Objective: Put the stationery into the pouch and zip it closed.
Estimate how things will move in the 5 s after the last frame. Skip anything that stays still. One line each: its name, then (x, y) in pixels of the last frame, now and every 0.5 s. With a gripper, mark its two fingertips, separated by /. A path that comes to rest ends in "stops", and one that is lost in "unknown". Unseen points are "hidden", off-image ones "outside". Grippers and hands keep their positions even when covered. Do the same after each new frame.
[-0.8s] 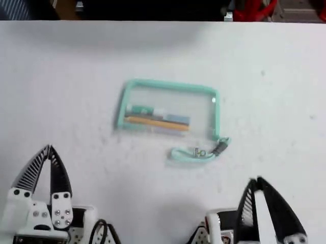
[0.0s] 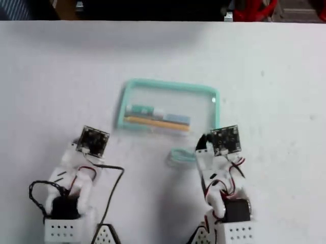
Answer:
left gripper: (83, 138)/(86, 139) (91, 172)/(94, 172) stops
right gripper: (204, 134)/(209, 134) (203, 170)/(208, 169) stops

